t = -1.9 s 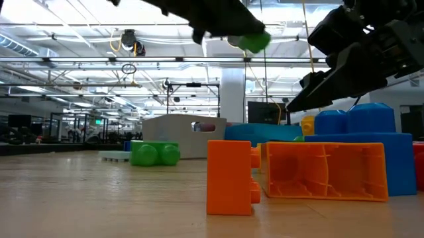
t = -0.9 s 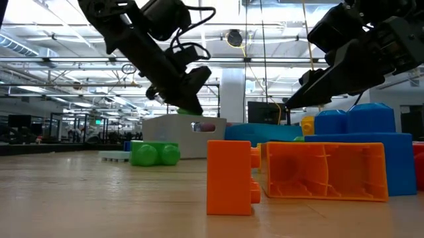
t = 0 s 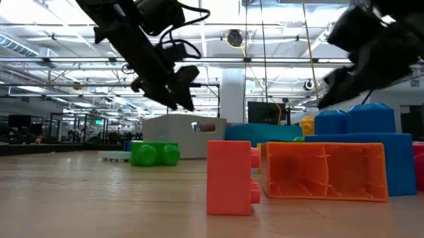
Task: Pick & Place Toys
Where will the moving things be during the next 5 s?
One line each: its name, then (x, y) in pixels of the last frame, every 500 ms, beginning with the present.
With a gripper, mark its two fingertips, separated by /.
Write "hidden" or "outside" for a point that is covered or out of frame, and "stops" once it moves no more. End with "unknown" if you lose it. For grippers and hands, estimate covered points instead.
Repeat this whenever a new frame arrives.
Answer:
yellow block: hidden hidden hidden hidden (399, 144) (399, 144) (399, 144) (380, 128) (348, 100) (319, 77) (302, 74)
robot's left gripper: (178, 108)/(193, 110) (179, 106)/(195, 105) (179, 106)/(195, 105) (179, 106)/(195, 105) (179, 106)/(196, 105) (179, 106)/(195, 105) (180, 108)/(196, 106) (180, 108)/(196, 106) (181, 109)/(198, 105) (225, 80)/(238, 62) (262, 74)/(277, 51)
robot's right gripper: (333, 111)/(318, 117) (347, 145)/(341, 146) (354, 168)/(351, 165) (338, 147)/(335, 147) (311, 51)/(303, 63) (337, 60)/(323, 73) (379, 125)/(380, 126) (397, 154)/(399, 151) (385, 150)/(384, 150) (327, 80)/(321, 84) (306, 84)/(302, 87)

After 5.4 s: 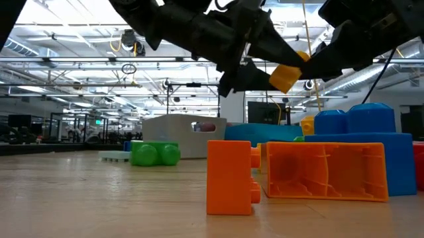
yellow block: (289, 72) (290, 72) (259, 67) (214, 86) (190, 117) hidden hidden hidden hidden hidden hidden
grey plastic bin: (184, 137) (184, 137) (184, 137) (182, 137) (177, 136) (175, 136) (175, 136) (172, 133) (175, 135) (177, 136) (170, 137)
pale mint flat brick: (117, 156) (117, 156) (117, 156) (113, 156) (102, 157) (98, 157) (98, 157) (95, 157) (90, 157) stops
dark blue brick: (140, 150) (140, 150) (140, 150) (137, 150) (129, 151) (126, 151) (126, 151) (121, 151) (116, 151) (110, 151) (100, 151)
robot's left gripper: (285, 86)/(302, 64) (290, 84)/(297, 73) (260, 70)/(267, 63) (206, 93)/(212, 87) (180, 125)/(197, 114) (189, 106)/(208, 89) (131, 120)/(153, 114) (121, 136)/(146, 133) (145, 127)/(168, 120) (145, 112)/(164, 103) (117, 124)/(141, 116)
robot's right gripper: (297, 82)/(293, 86) (298, 82)/(294, 86) (304, 89)/(296, 95) (305, 92)/(297, 98) (303, 88)/(296, 95) (303, 89)/(296, 95) (305, 92)/(297, 98) (302, 86)/(295, 93) stops

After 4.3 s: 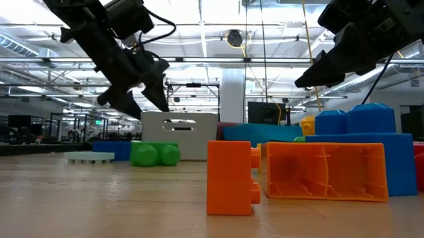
yellow block: hidden hidden hidden hidden (136, 131) (147, 131) (150, 131) hidden hidden hidden hidden
grey plastic bin: (180, 136) (172, 136) (165, 137) (160, 137) (168, 137) (175, 136) (176, 136) (185, 136) (193, 137) stops
dark blue brick: (113, 151) (104, 151) (94, 151) (87, 151) (86, 151) (86, 151) (86, 151) (96, 151) (103, 151) stops
robot's left gripper: (148, 120)/(169, 112) (120, 124)/(143, 116) (120, 121)/(144, 113) (102, 127)/(129, 122) (119, 123)/(145, 111) (140, 108)/(161, 86) (87, 117)/(115, 112) (117, 140)/(142, 130) (149, 127)/(172, 116) (132, 132)/(153, 124) (91, 137)/(118, 139)

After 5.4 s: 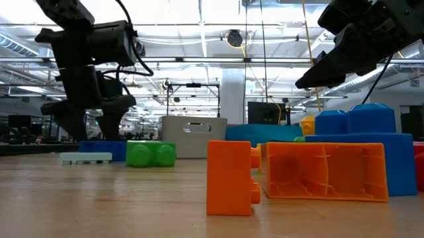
light blue block: hidden hidden hidden (126, 136) (160, 103) (192, 103) (206, 133) stops
dark blue brick: (103, 151) (106, 151) (106, 151) (113, 151) stops
robot's left gripper: (86, 147)/(113, 148) (94, 149)/(120, 149) (96, 150)/(119, 150) (122, 137)/(140, 134) (170, 96)/(186, 84) (180, 87)/(199, 75) (184, 89)/(199, 66) (122, 112)/(134, 103) (103, 143)/(116, 143) (93, 148)/(103, 145) (83, 154)/(90, 153)
robot's right gripper: (303, 89)/(296, 95) (299, 90)/(293, 96) (295, 92)/(290, 98) (295, 92)/(290, 97) (295, 92)/(290, 98) (295, 92)/(290, 97) (295, 91)/(290, 97) (295, 91)/(290, 97) (293, 87)/(288, 94) stops

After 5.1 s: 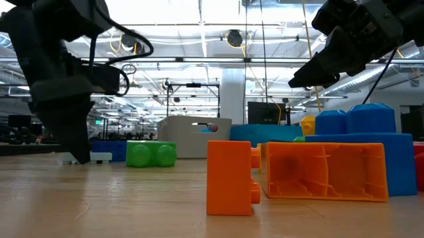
grey plastic bin: (194, 138) (194, 138) (194, 138) (194, 138) (194, 138) (194, 138) (179, 136) (176, 136) (176, 136) (182, 137) (186, 137)
pale mint flat brick: (85, 157) (125, 121) (169, 82) (188, 87) (190, 116) hidden hidden hidden hidden hidden hidden
robot's left gripper: (83, 162)/(88, 164) (80, 169)/(82, 171) (157, 90)/(160, 84) (191, 89)/(197, 84) (187, 121)/(196, 119) (185, 123)/(197, 119) (164, 125)/(176, 117) (155, 102)/(168, 95) (109, 106)/(128, 107) (135, 128)/(155, 124) (146, 125)/(165, 122)

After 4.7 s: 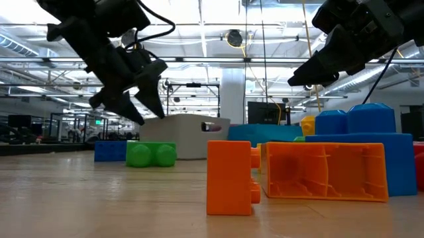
dark blue brick: (115, 151) (115, 151) (116, 151) (124, 151) (132, 151) (132, 151) (132, 151) (134, 151) (156, 106) (184, 83) hidden
robot's left gripper: (145, 123)/(165, 117) (132, 129)/(151, 125) (107, 130)/(116, 124) (120, 147)/(130, 150) (130, 131)/(139, 131) (127, 149)/(136, 156) (139, 159)/(151, 164) (132, 168)/(136, 171) (169, 101)/(173, 100) (197, 98)/(201, 96) (185, 109)/(202, 97)

